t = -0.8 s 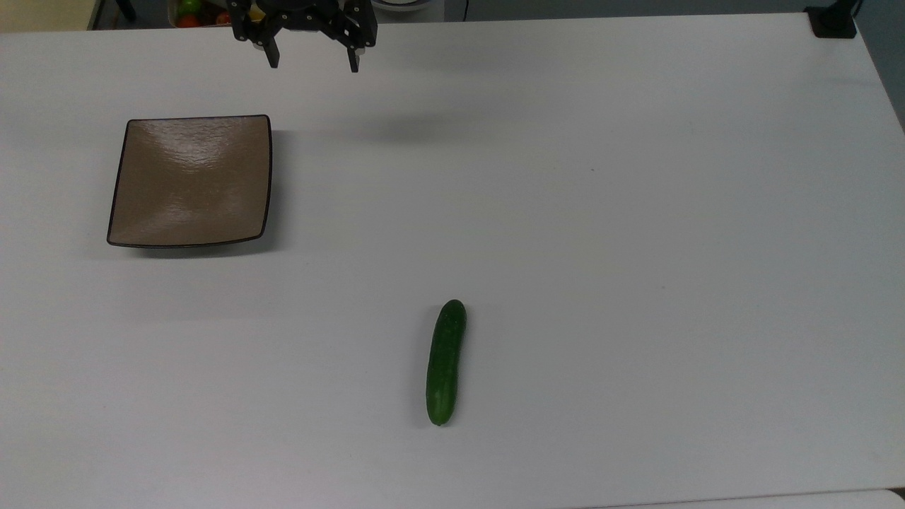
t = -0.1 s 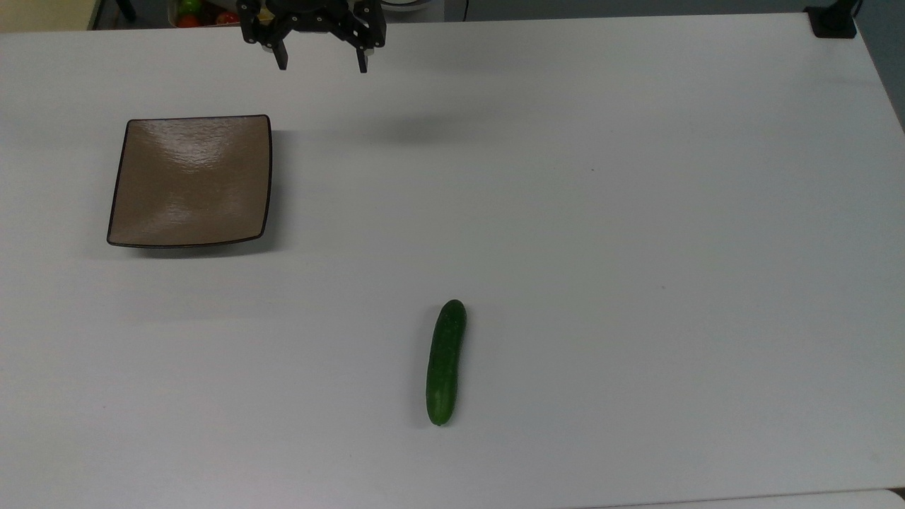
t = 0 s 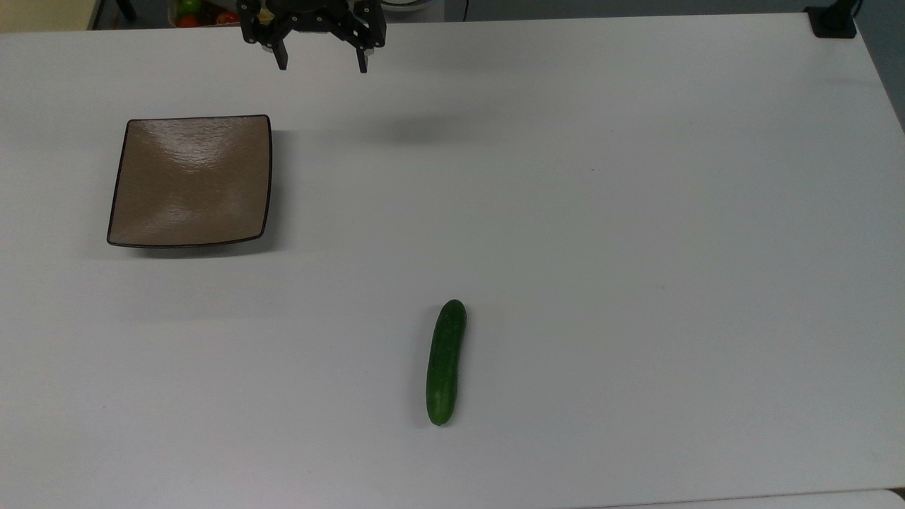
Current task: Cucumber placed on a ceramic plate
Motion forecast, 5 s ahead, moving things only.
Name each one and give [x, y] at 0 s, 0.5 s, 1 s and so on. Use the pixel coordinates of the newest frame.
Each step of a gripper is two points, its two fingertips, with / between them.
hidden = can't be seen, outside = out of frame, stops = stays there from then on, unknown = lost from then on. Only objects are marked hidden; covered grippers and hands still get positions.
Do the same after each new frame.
green cucumber: [444, 362] [444, 362] [444, 362] [444, 362] [444, 362] [444, 362] [444, 363] [430, 362] [373, 315] [309, 220] [249, 185]
gripper: [288, 64]/[360, 67] [283, 80]/[356, 86] [285, 150]/[350, 171] [345, 234]/[409, 258] [385, 310]/[449, 328] [412, 327]/[474, 346] [436, 342]/[466, 350] [424, 346]/[452, 354] [362, 298]/[391, 308] [294, 190]/[326, 199] [230, 142]/[260, 151]

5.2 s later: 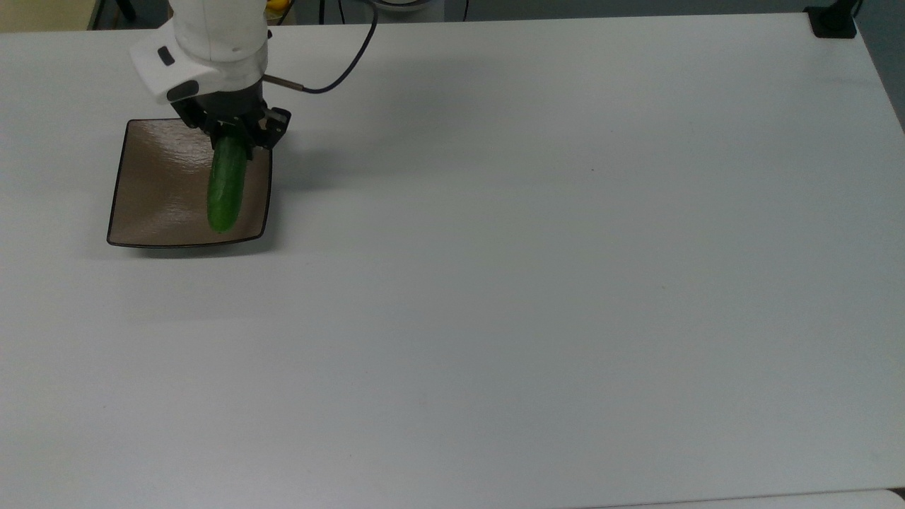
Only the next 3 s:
green cucumber: [228, 173] [228, 182] [163, 186] [202, 182] [197, 183] [197, 182] [211, 180]
gripper: [221, 145]/[250, 154] [215, 152]/[260, 165] [195, 145]/[260, 164] [213, 103]/[281, 122] [228, 80]/[298, 93] [243, 82]/[315, 91] [244, 58]/[317, 63]

